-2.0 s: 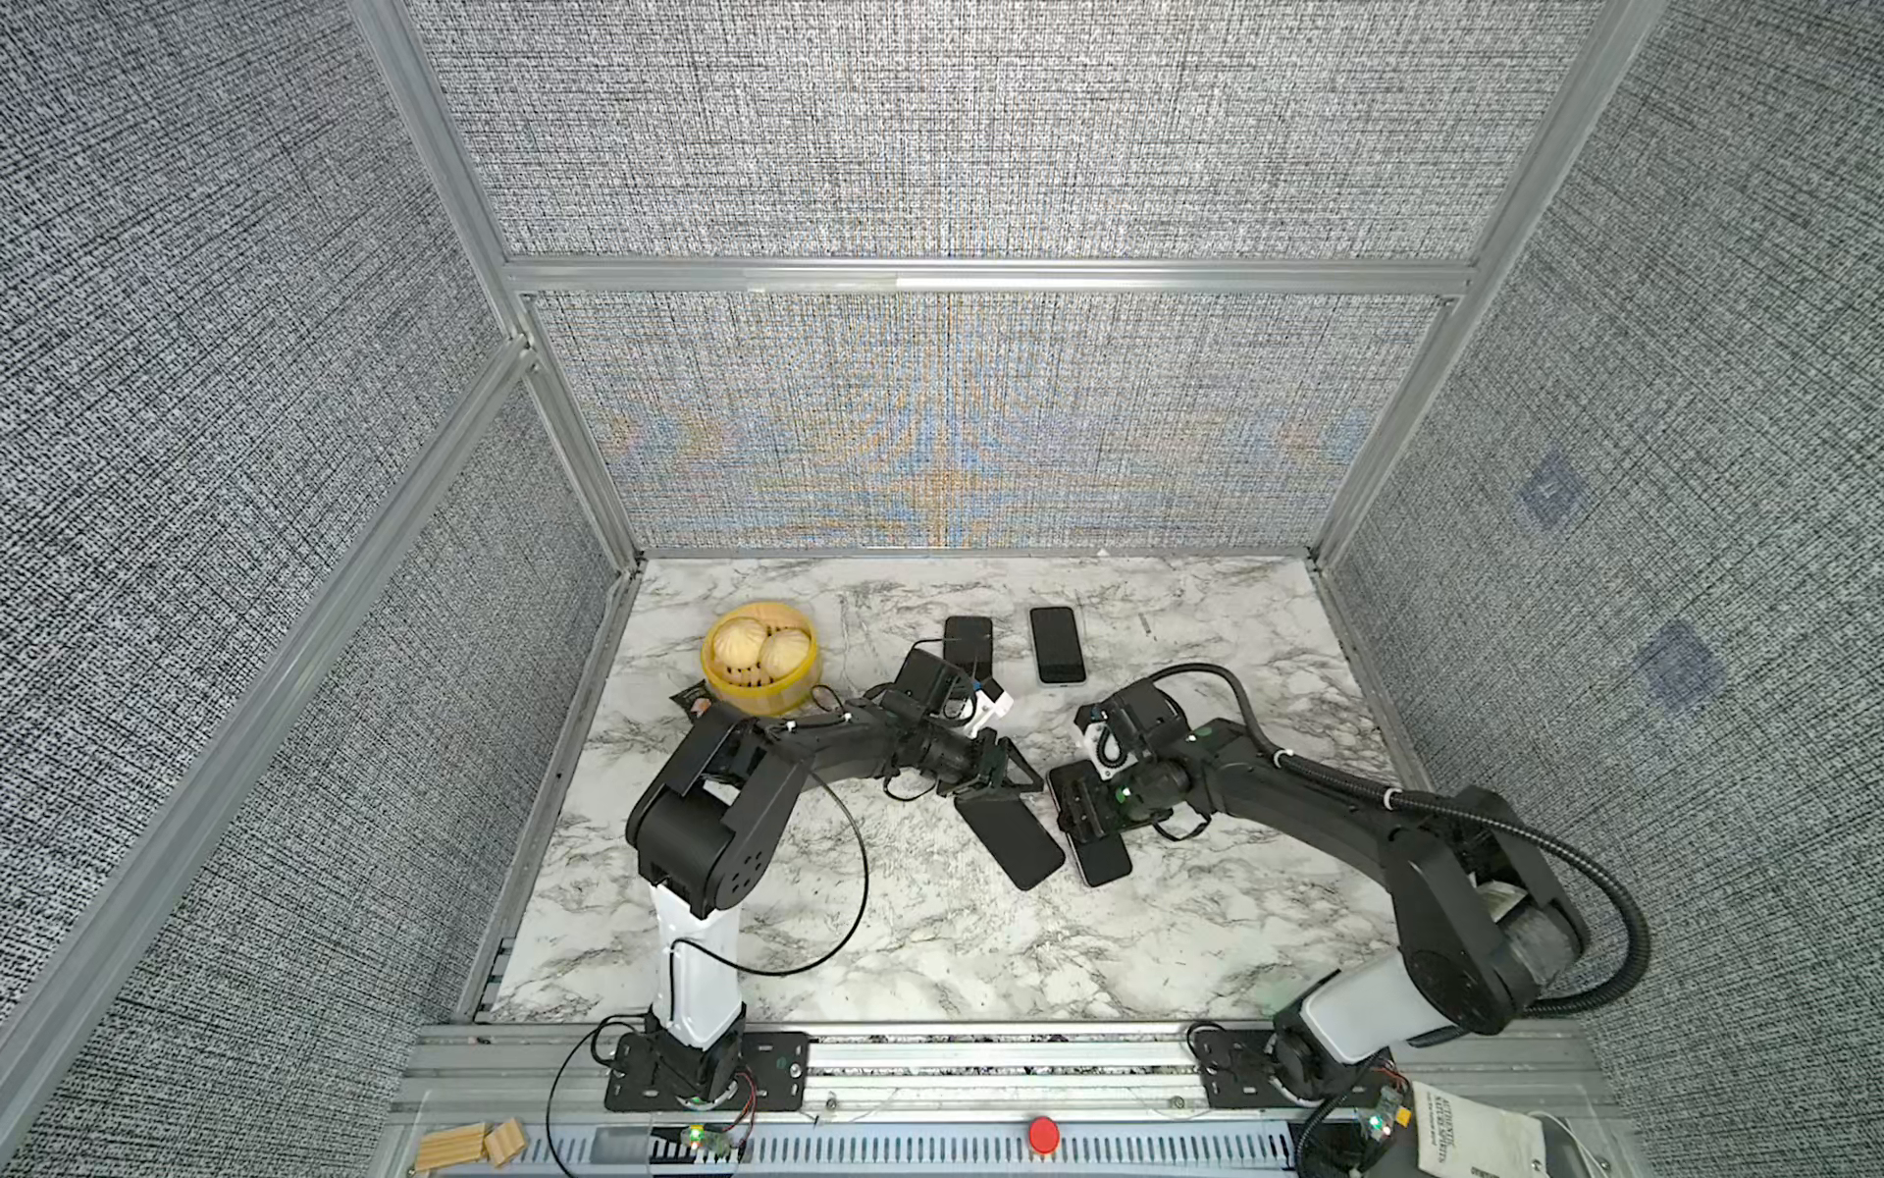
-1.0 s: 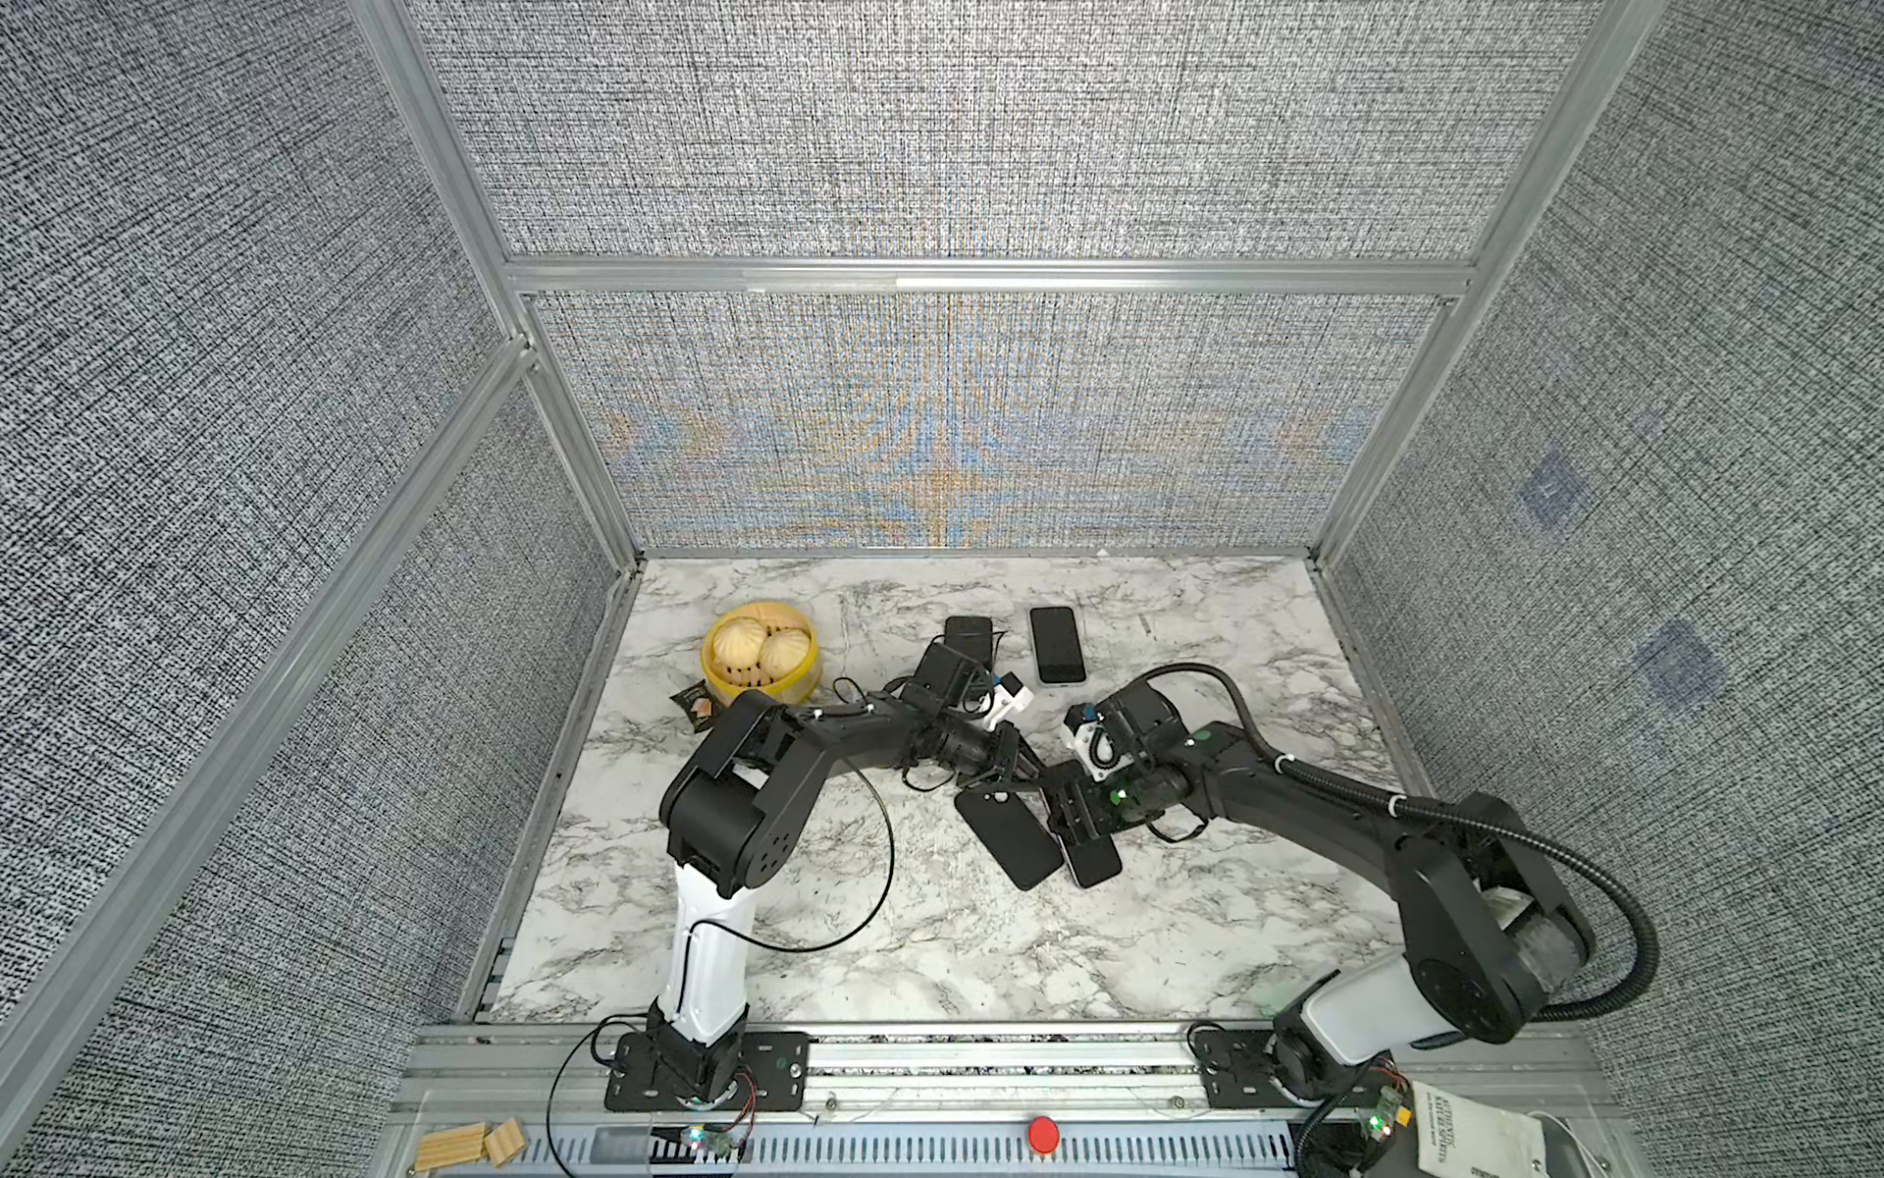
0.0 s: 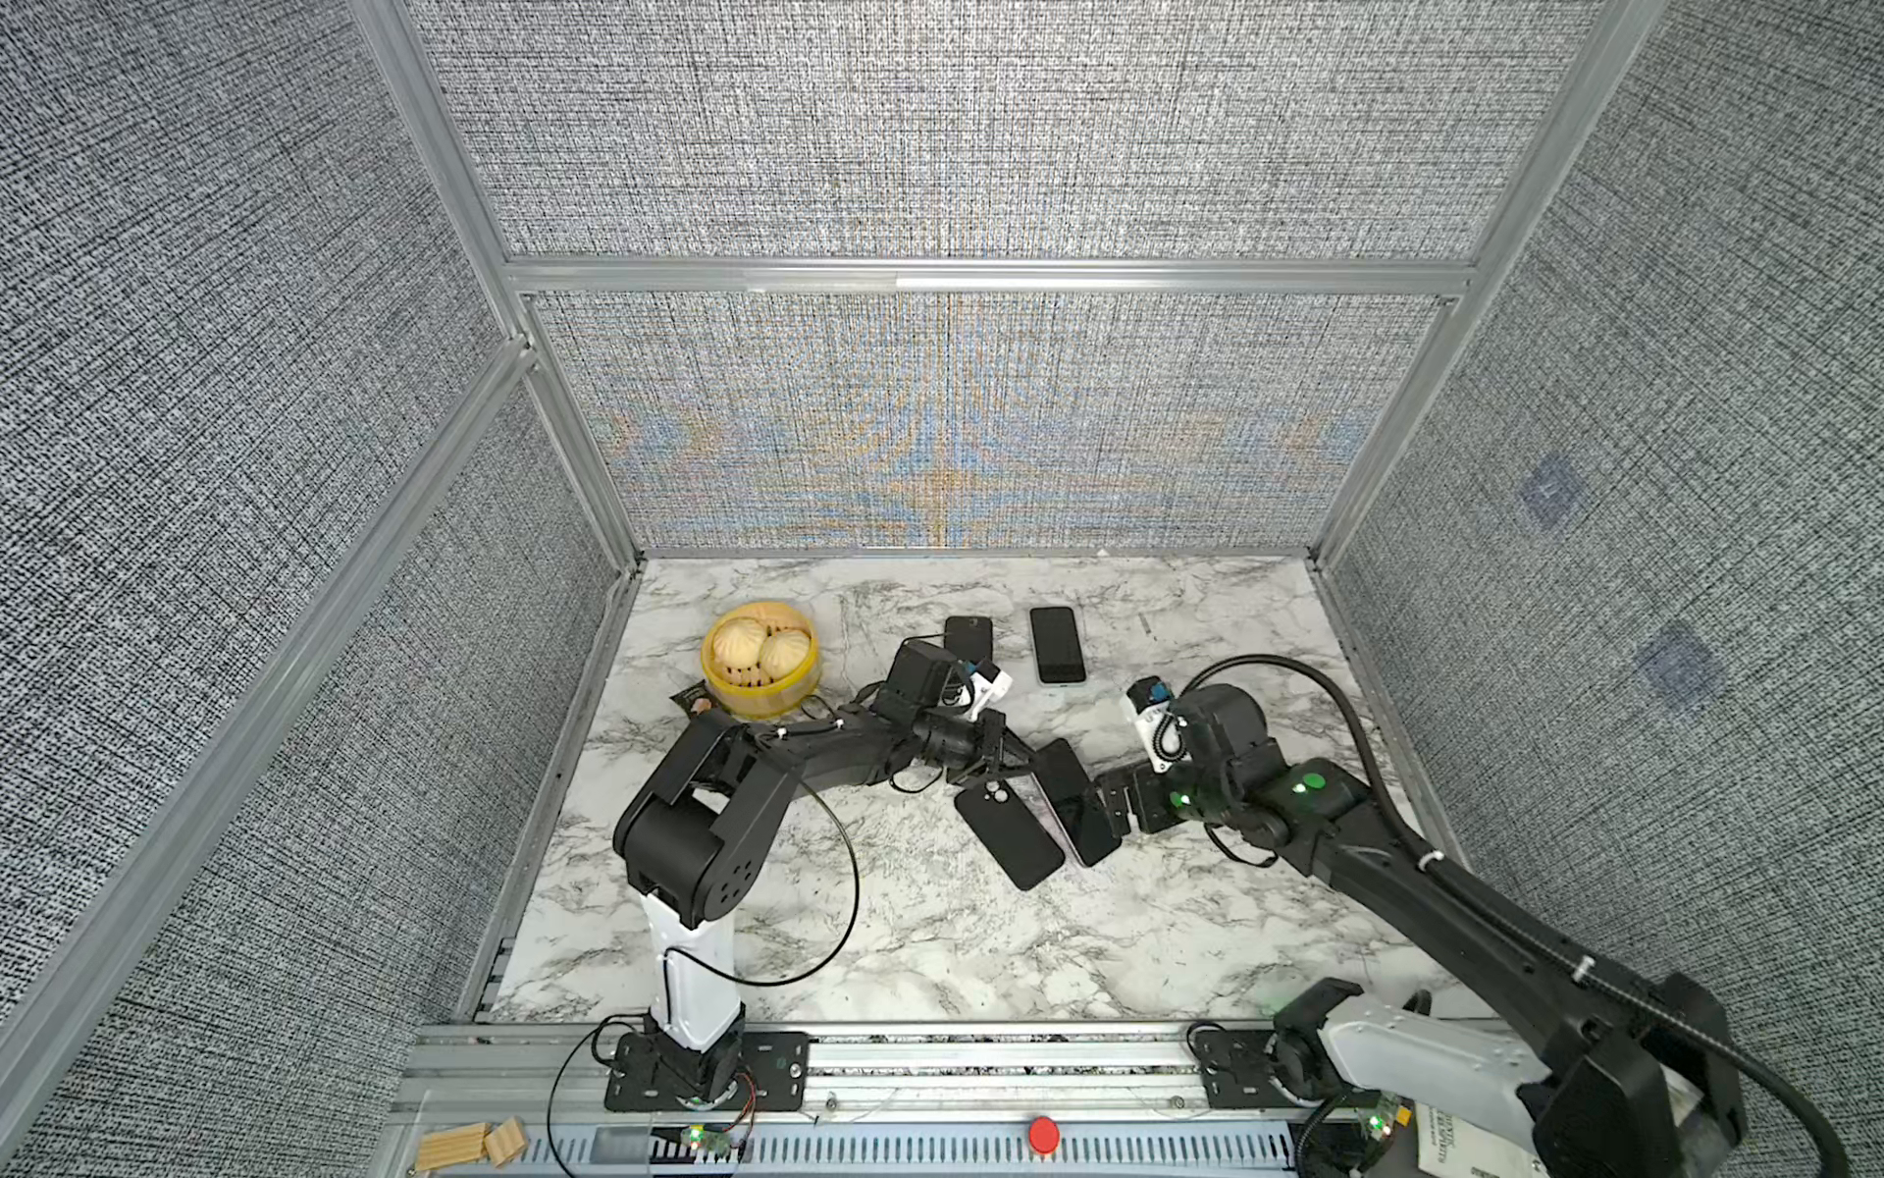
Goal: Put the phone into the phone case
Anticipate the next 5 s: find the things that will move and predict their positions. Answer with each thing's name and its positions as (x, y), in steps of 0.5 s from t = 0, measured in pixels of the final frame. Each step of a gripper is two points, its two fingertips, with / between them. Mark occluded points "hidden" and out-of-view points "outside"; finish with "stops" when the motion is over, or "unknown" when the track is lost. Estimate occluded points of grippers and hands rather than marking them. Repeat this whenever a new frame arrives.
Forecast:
black smartphone: (1074, 801) (1077, 748) (1083, 724) (1089, 719) (1086, 713) (1083, 716) (1106, 739) (1119, 766) (1119, 768) (1110, 777) (1077, 792)
robot's left gripper: (1040, 765)/(1042, 764) (1036, 721)/(1037, 720) (1036, 705)/(1037, 704) (1038, 700)/(1039, 698) (1037, 696)/(1037, 695) (1030, 709)/(1034, 696) (989, 711)/(1019, 702) (961, 771)/(997, 781) (975, 775)/(988, 781) (963, 788)/(964, 788) (935, 807)/(935, 807)
robot's right gripper: (1087, 795)/(1151, 773) (1114, 774)/(1141, 795) (1138, 754)/(1145, 780) (1131, 740)/(1132, 754) (1124, 731)/(1124, 735) (1127, 733)/(1126, 736) (1161, 742)/(1161, 745) (1159, 772)/(1161, 774) (1160, 774)/(1162, 776) (1155, 780)/(1156, 783) (1120, 791)/(1122, 794)

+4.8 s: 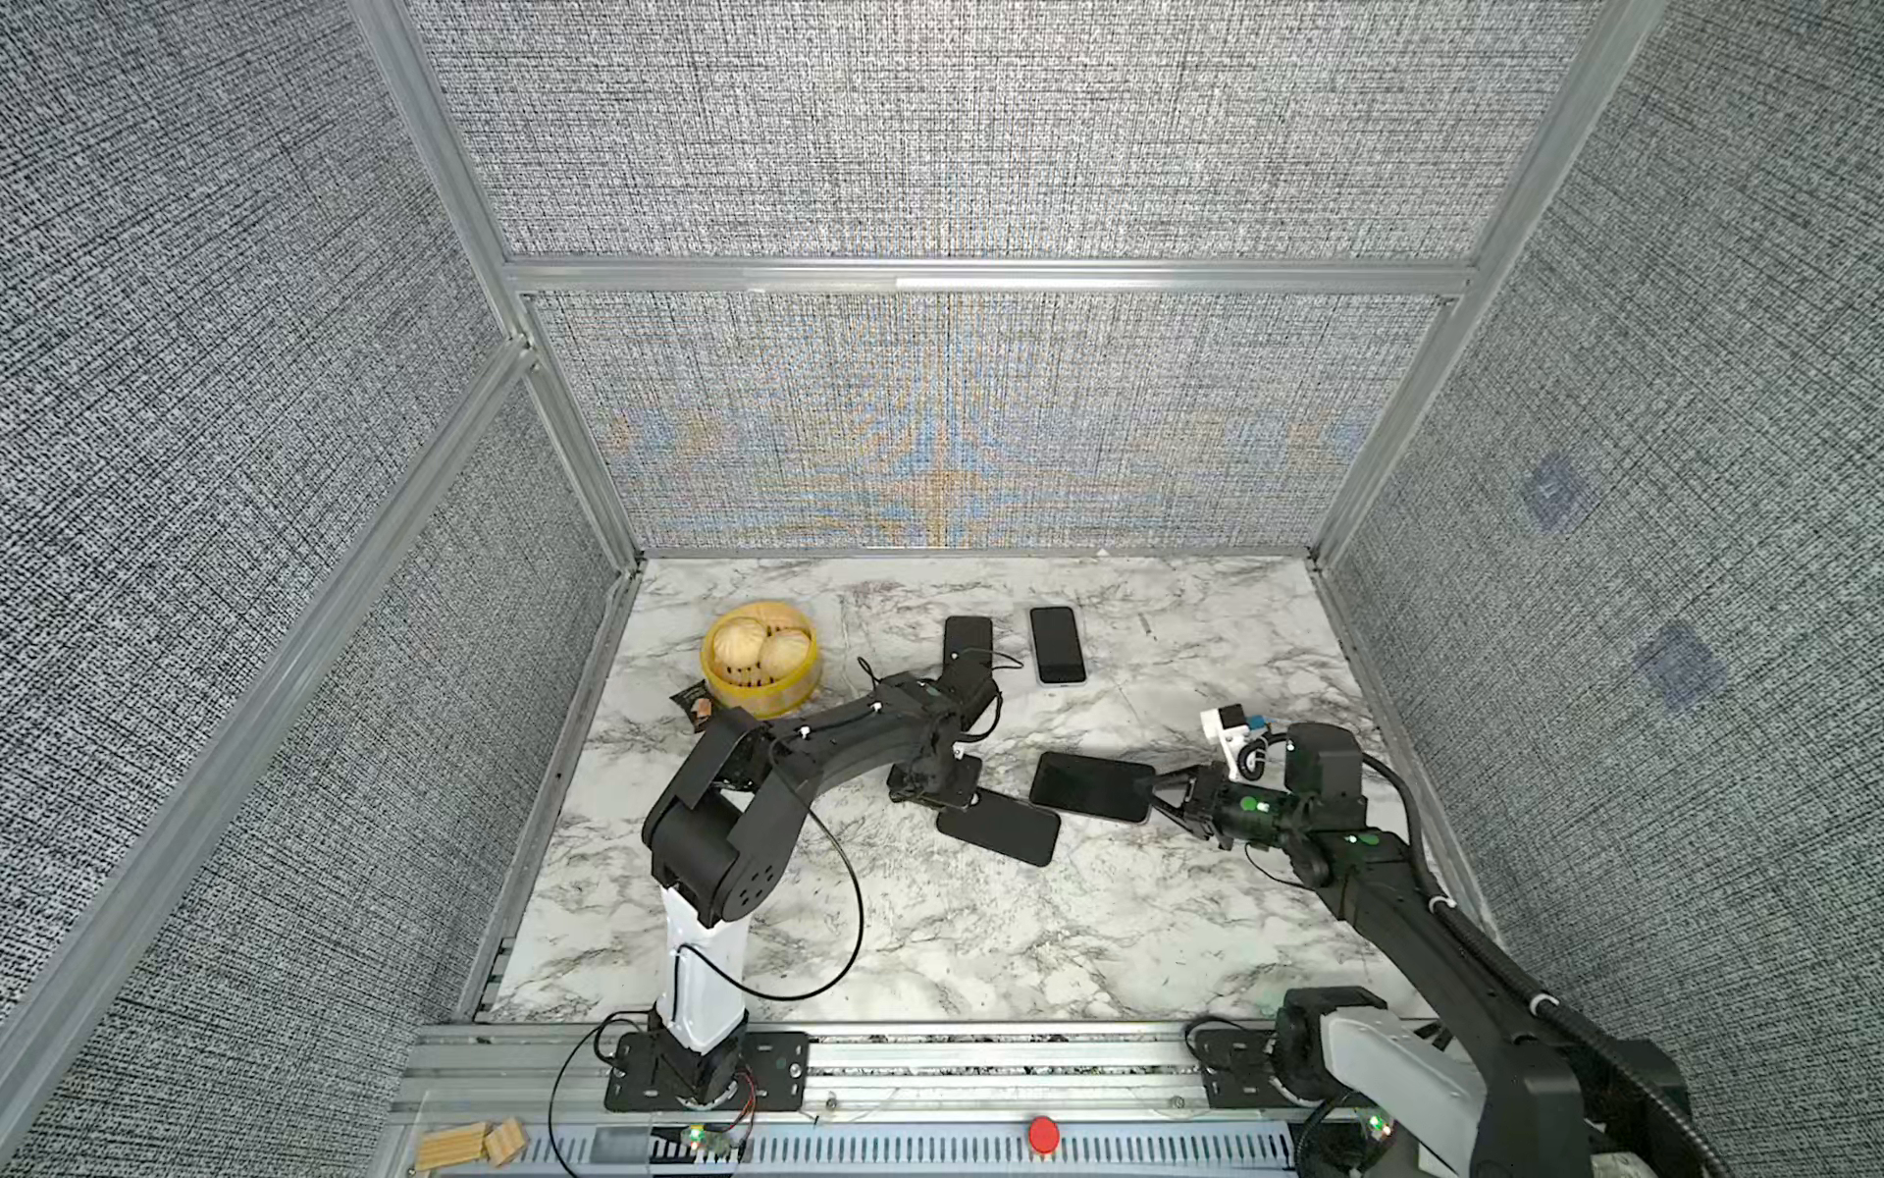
black smartphone: (1092, 786) (1048, 804) (1030, 806) (1020, 808) (1015, 810) (1010, 811) (1002, 813) (997, 815) (993, 818) (994, 825) (1016, 828)
robot's right gripper: (1135, 785)/(1136, 788) (1092, 798)/(1094, 800) (1070, 796)/(1071, 798) (1060, 798)/(1062, 800) (1055, 797)/(1057, 799) (1050, 799)/(1052, 801) (1040, 803)/(1042, 805) (1035, 806)/(1037, 808) (1033, 811)/(1036, 814) (1032, 821)/(1043, 827) (1040, 821)/(1070, 827)

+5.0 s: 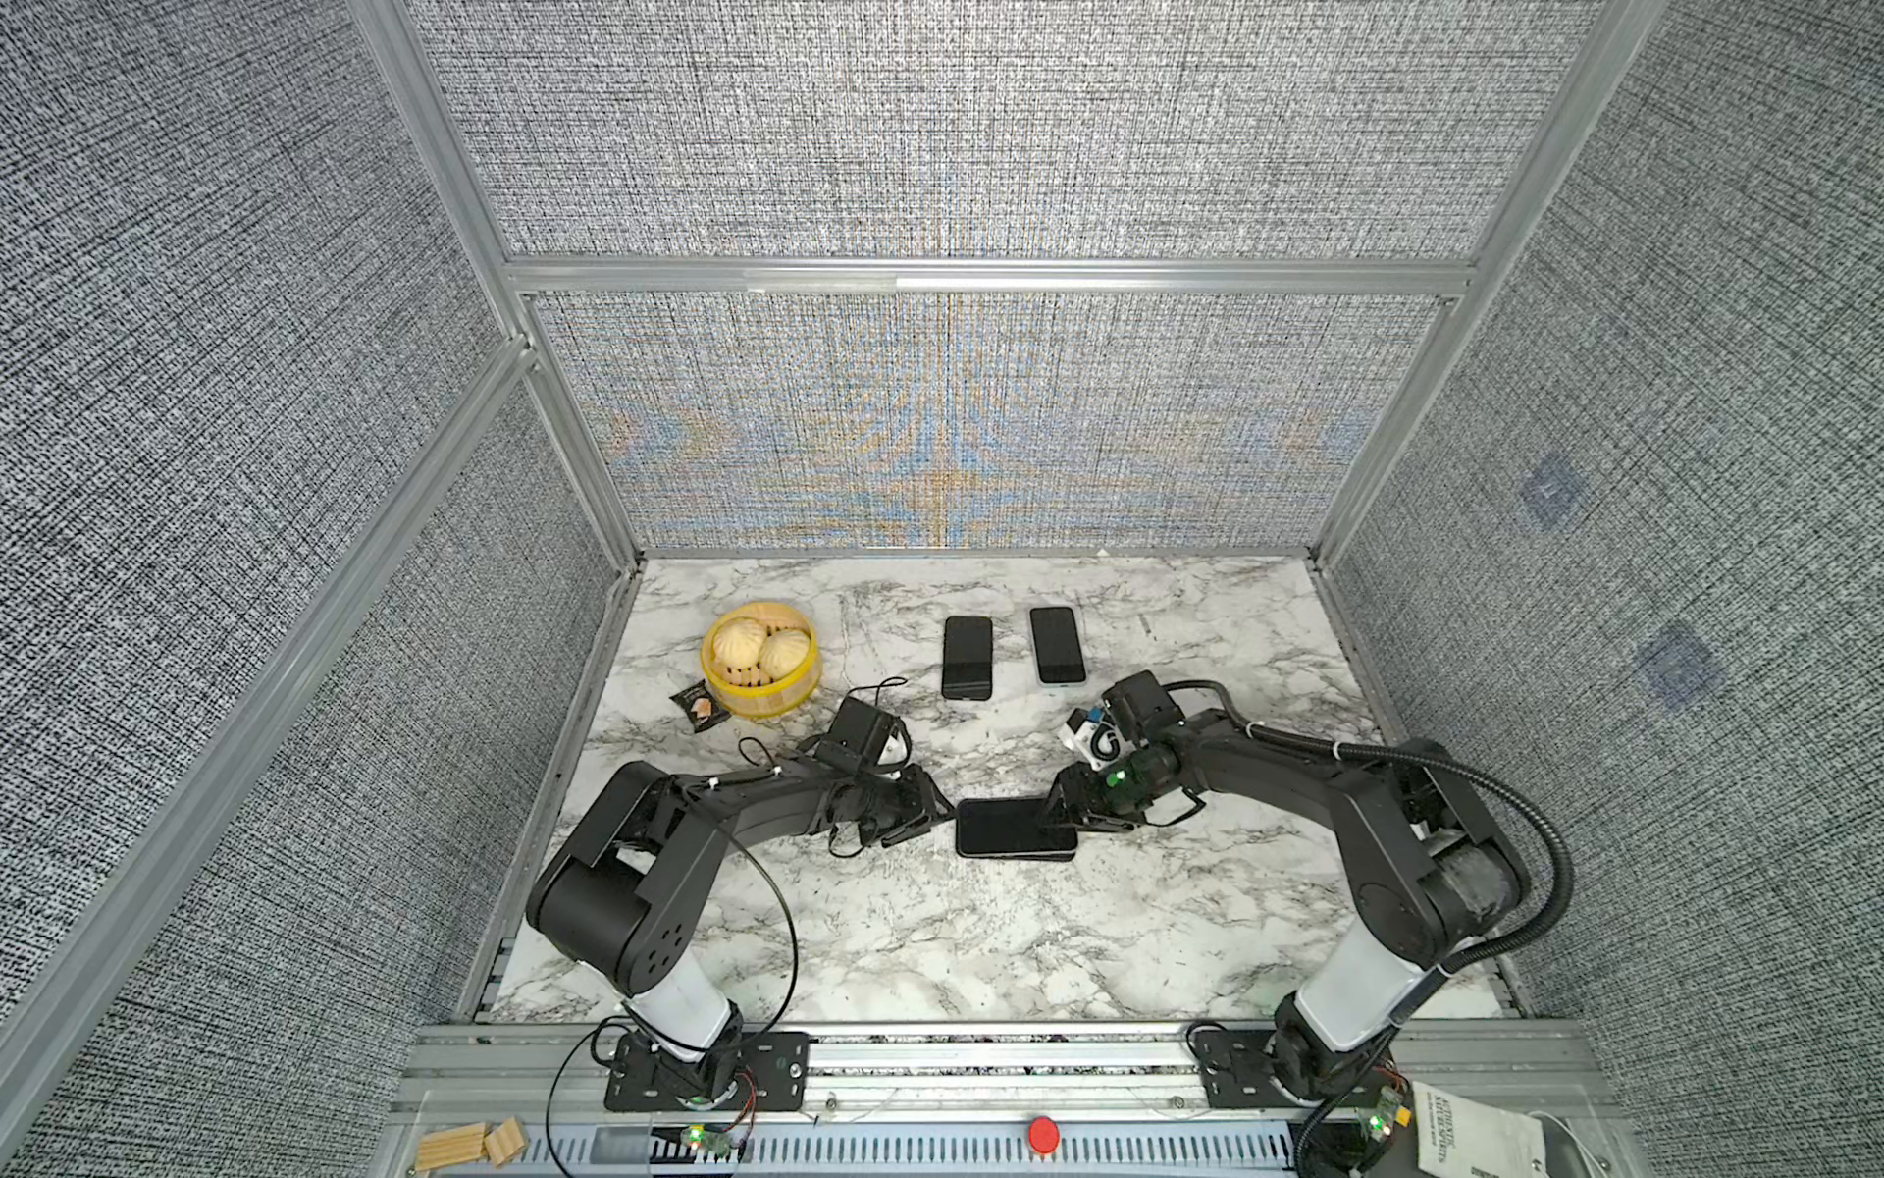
robot's left gripper: (930, 825)/(953, 813) (935, 825)/(960, 813) (941, 834)/(966, 823) (947, 845)/(969, 835) (954, 843)/(975, 834) (955, 843)/(975, 834) (955, 843)/(974, 835) (953, 842)/(972, 834) (929, 848)/(952, 838) (956, 867)/(980, 861) (971, 841)/(994, 834)
robot's right gripper: (1039, 821)/(1068, 826) (1044, 823)/(1083, 823) (1073, 842)/(1107, 838) (1073, 844)/(1088, 844) (1070, 846)/(1075, 846) (1068, 851)/(1071, 851) (1067, 854)/(1069, 854) (1065, 850)/(1069, 850) (1042, 802)/(1071, 798) (1025, 807)/(1054, 802) (1032, 839)/(1056, 835)

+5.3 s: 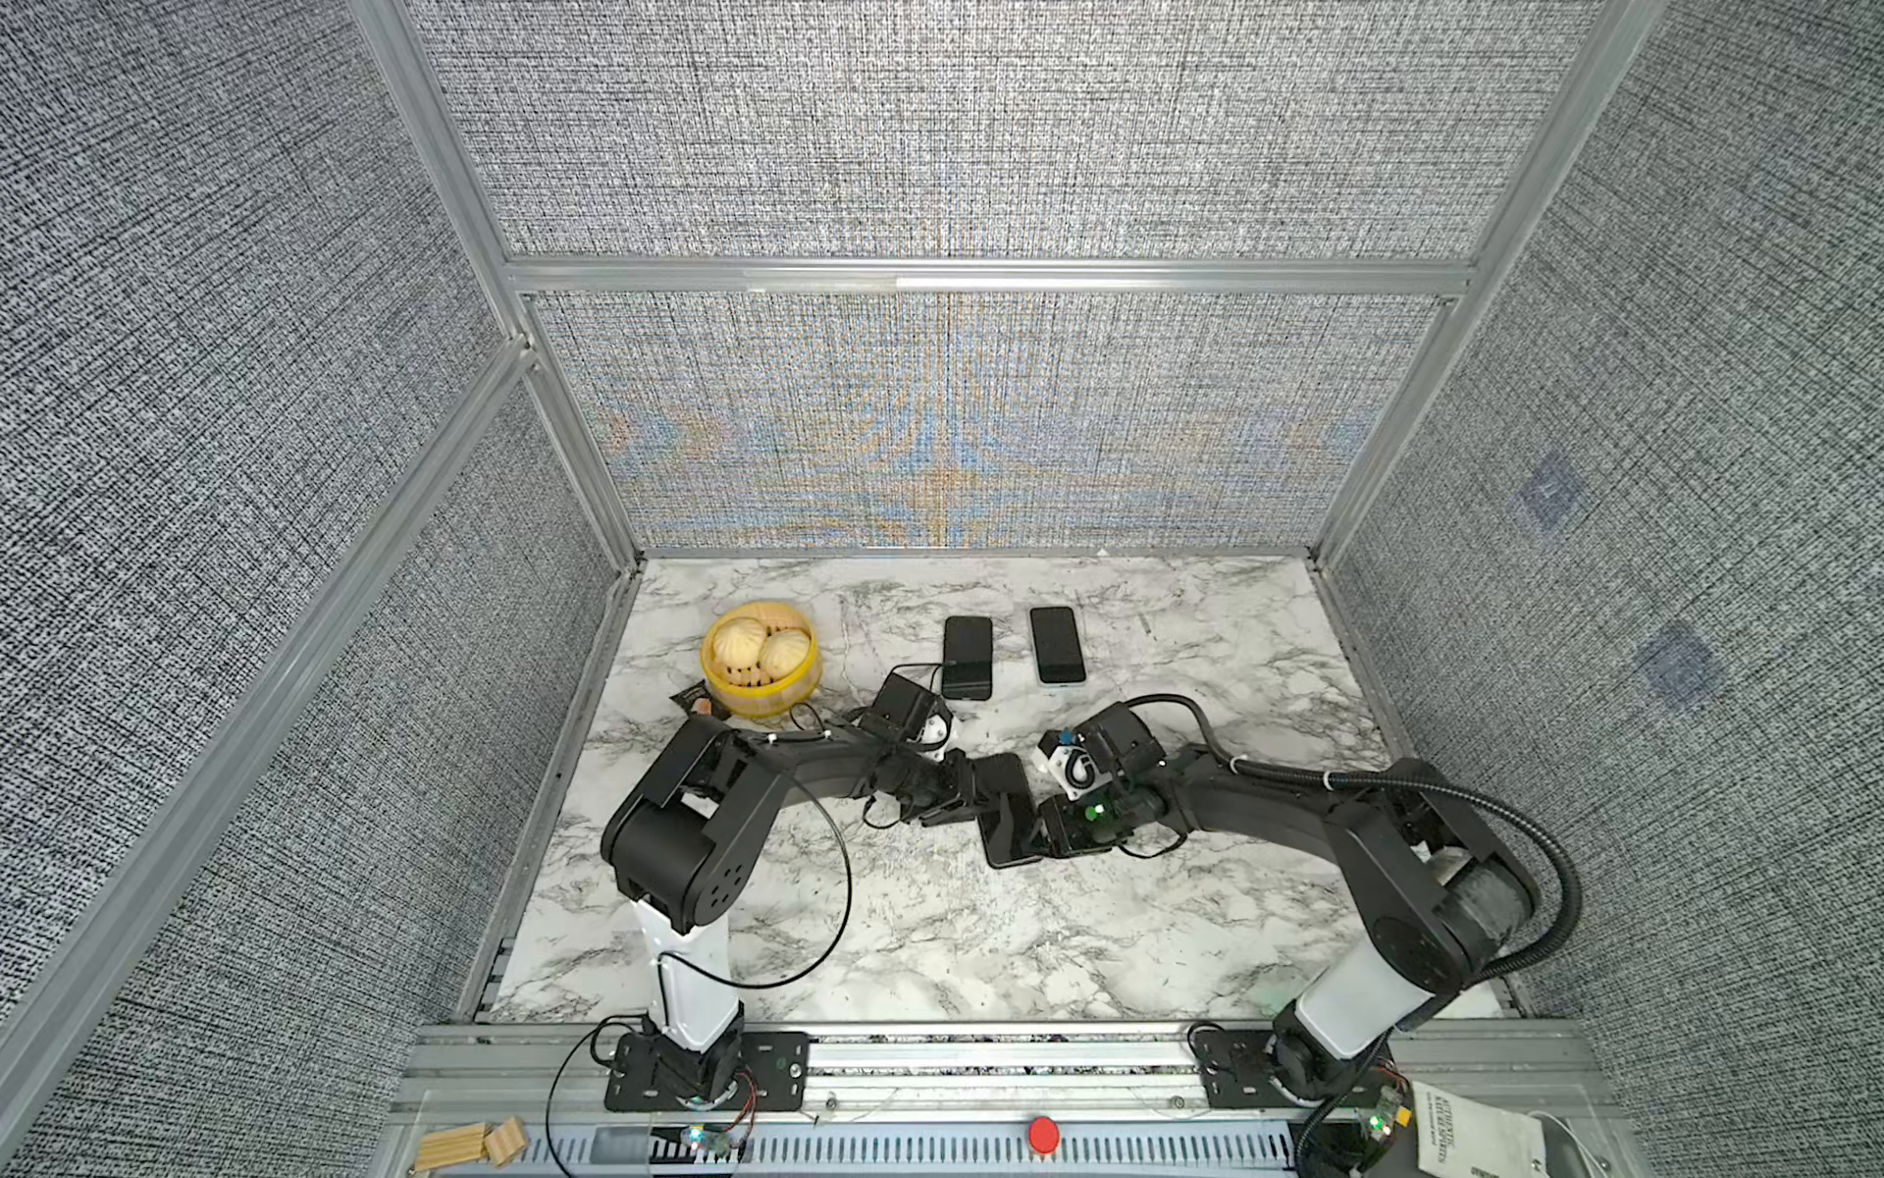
robot's left gripper: (974, 814)/(995, 805) (959, 829)/(981, 819) (966, 855)/(990, 841) (980, 858)/(1001, 845) (985, 857)/(1002, 847) (987, 859)/(1000, 851) stops

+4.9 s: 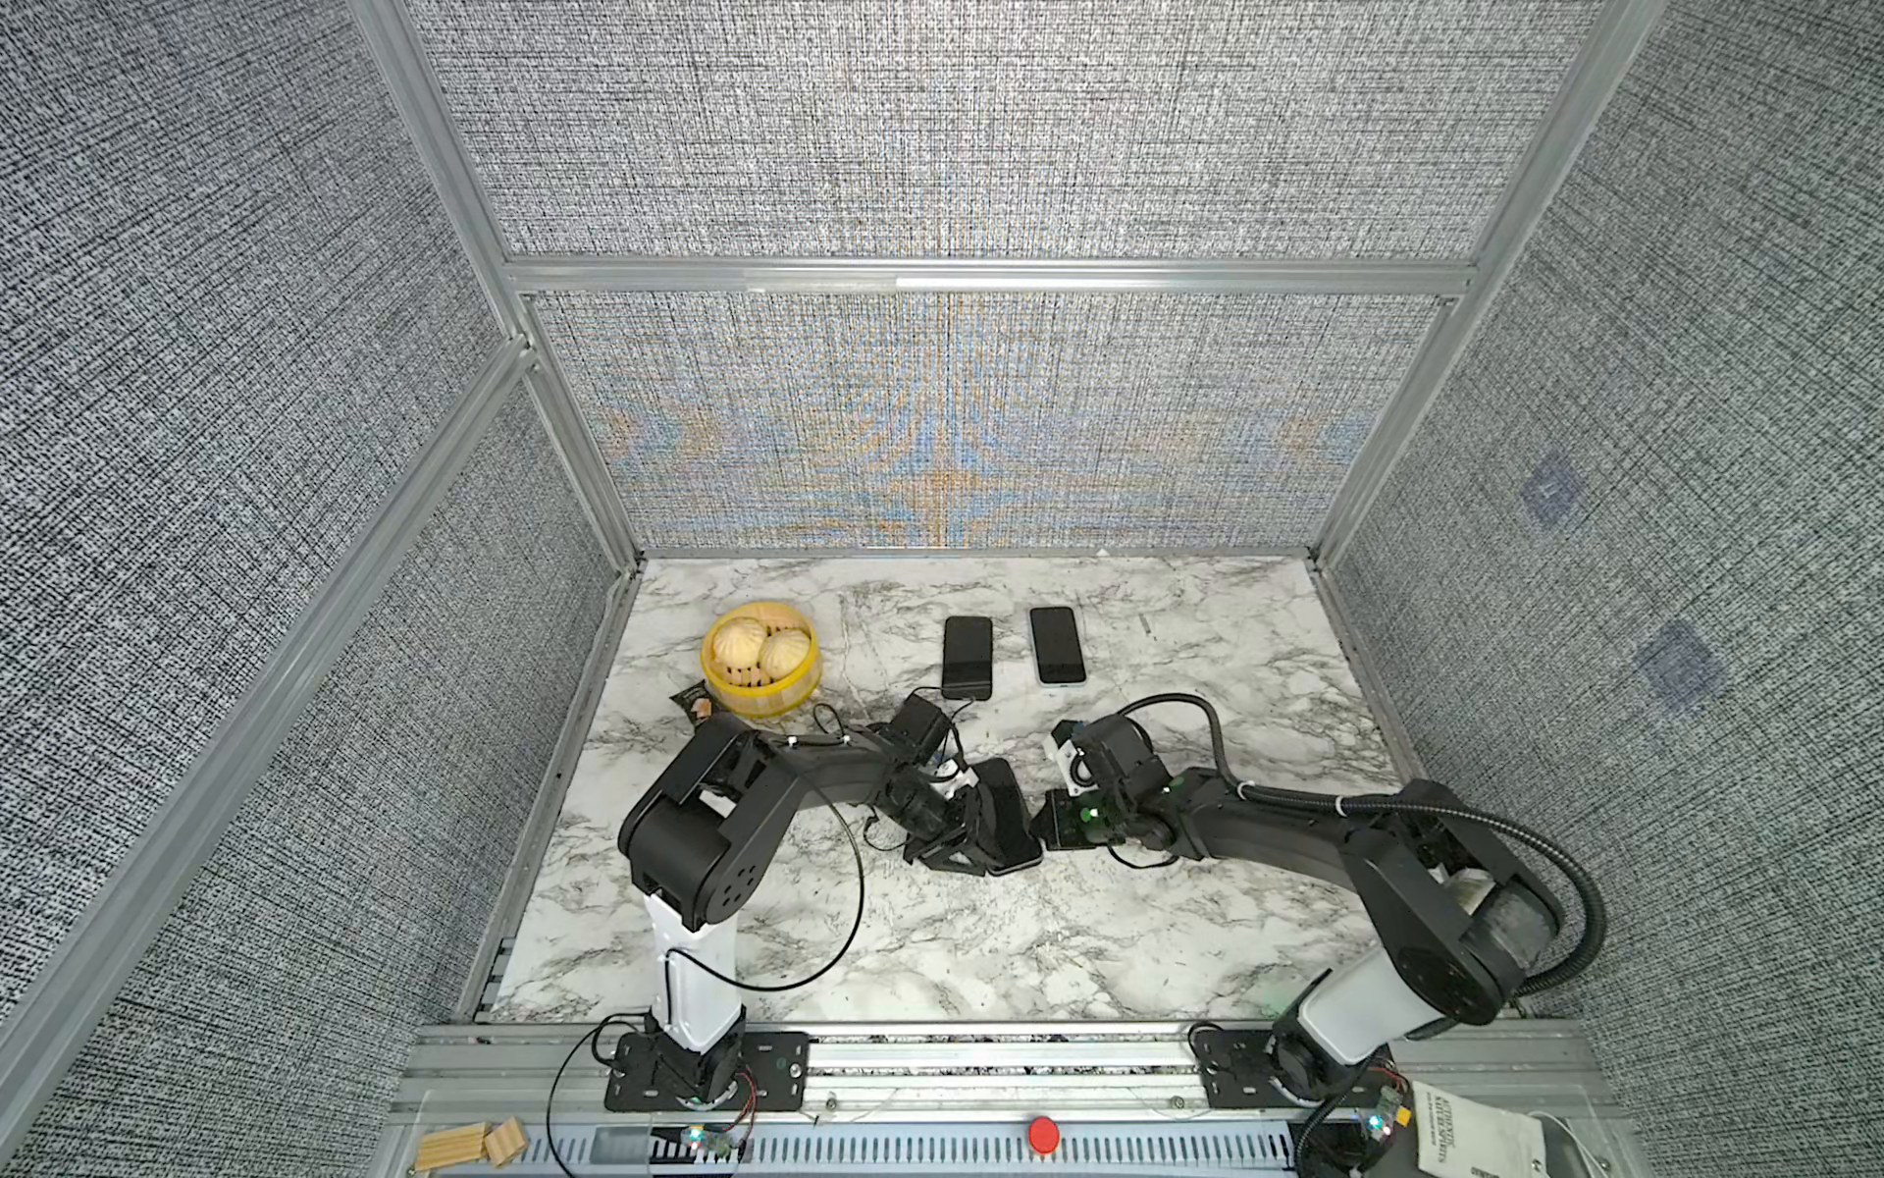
robot's left gripper: (987, 872)/(1002, 864) (981, 874)/(1004, 863) (966, 874)/(999, 860) (977, 868)/(997, 860) (977, 871)/(996, 863) (977, 872)/(995, 864) (979, 870)/(998, 861) (916, 835)/(948, 820) stops
robot's right gripper: (1032, 836)/(1034, 836) (1045, 856)/(1053, 855) (1036, 853)/(1049, 852) (1030, 854)/(1036, 854) (1031, 857)/(1033, 856) (1027, 840)/(1029, 840) (1043, 863)/(1051, 862) (1001, 842)/(1041, 829) (996, 840)/(1022, 829) (1002, 866)/(1024, 857) (998, 864)/(1019, 852)

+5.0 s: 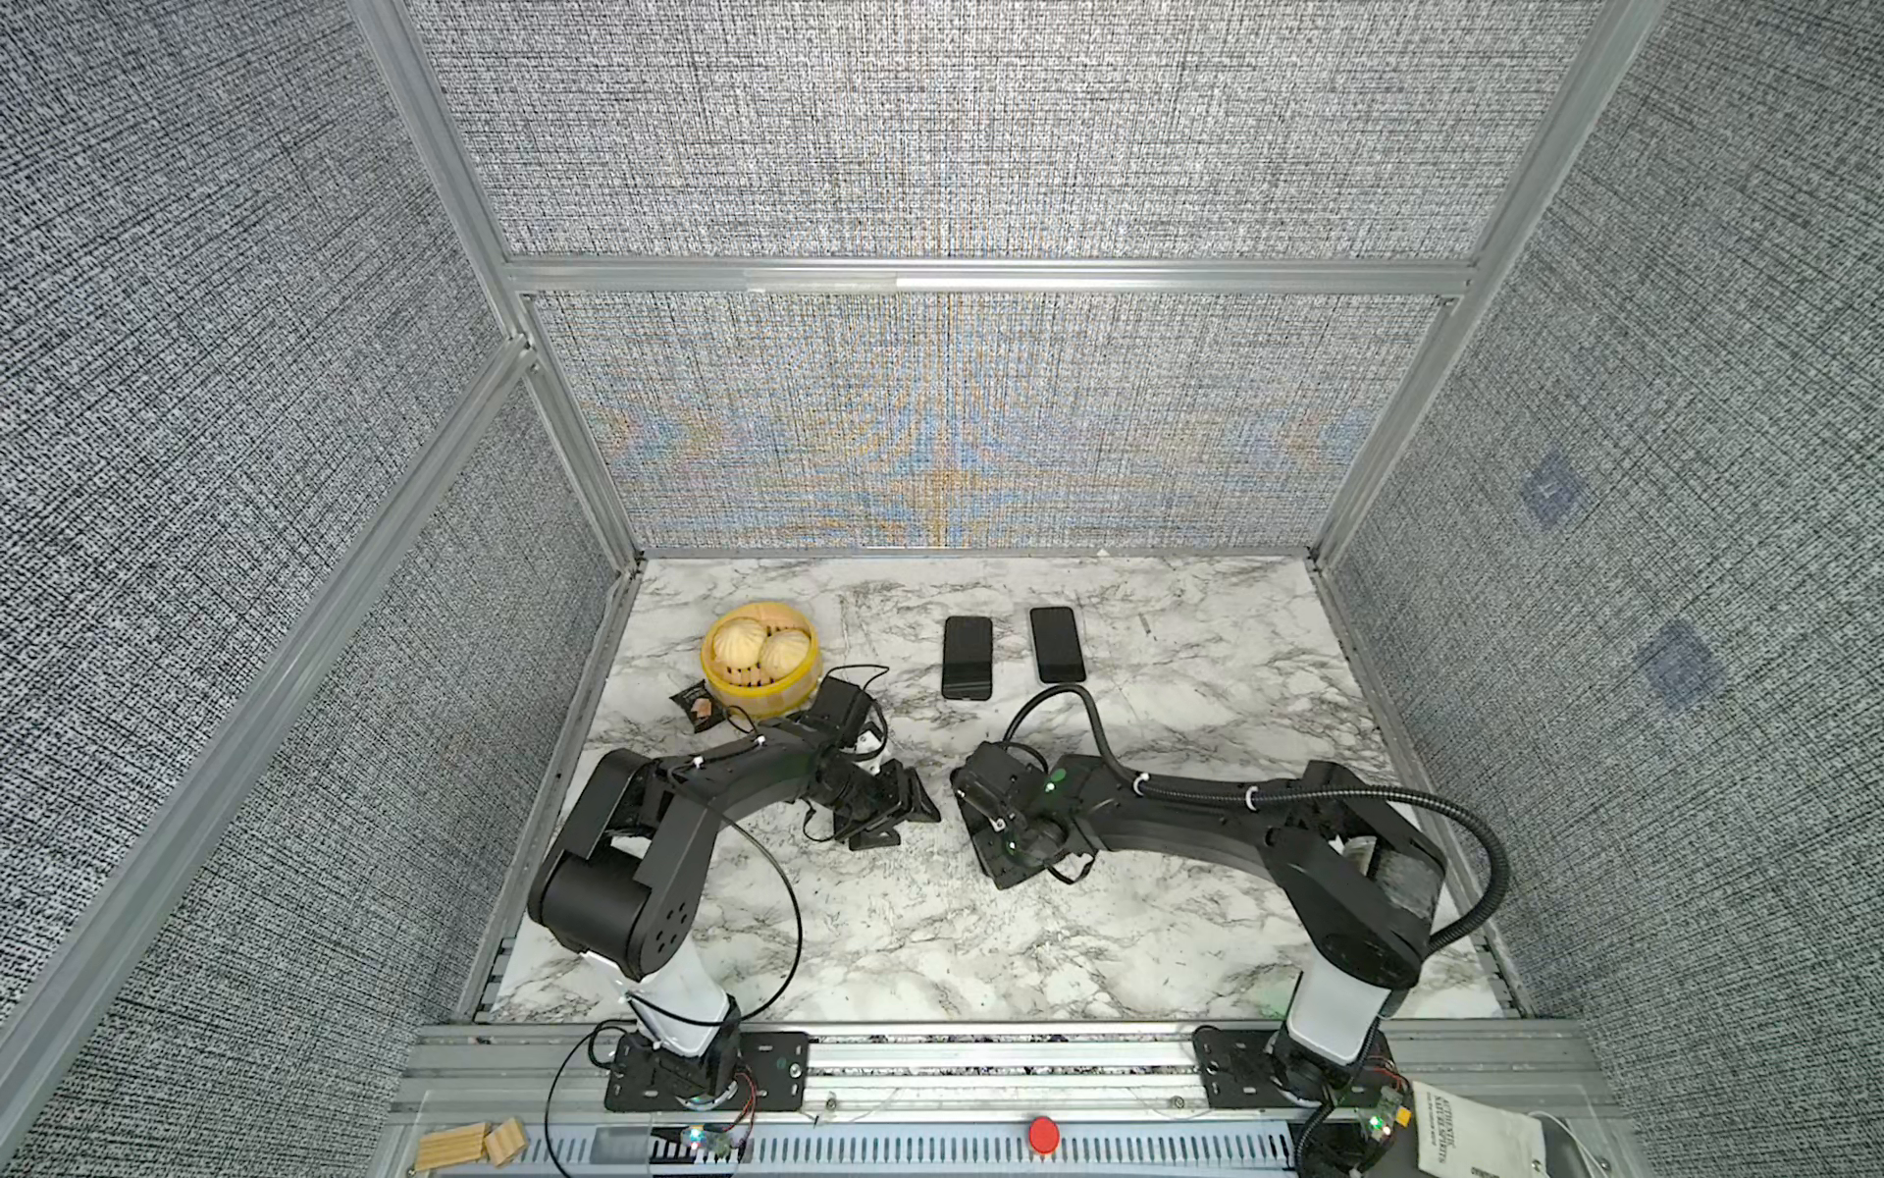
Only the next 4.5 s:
black smartphone: (995, 819) (995, 816) (1004, 808) (1058, 747) (1111, 647) stops
black phone case: (995, 819) (995, 816) (1004, 808) (1058, 747) (1111, 647) stops
robot's left gripper: (900, 838)/(936, 818) (869, 839)/(917, 812) (866, 841)/(915, 813) (877, 797)/(925, 771) (921, 726)/(965, 702) (929, 714)/(973, 690) (925, 719)/(968, 693) (912, 718)/(960, 693) (877, 720)/(932, 702) (784, 707)/(855, 703)
robot's right gripper: (998, 864)/(1020, 852) (967, 837)/(1032, 806) (971, 826)/(1022, 806) (1036, 755)/(1087, 744) (1094, 632)/(1140, 626) (1103, 629)/(1147, 626) (1102, 641)/(1149, 639) (1101, 626)/(1156, 623) (1123, 653)/(1185, 645) (1158, 711)/(1226, 699)

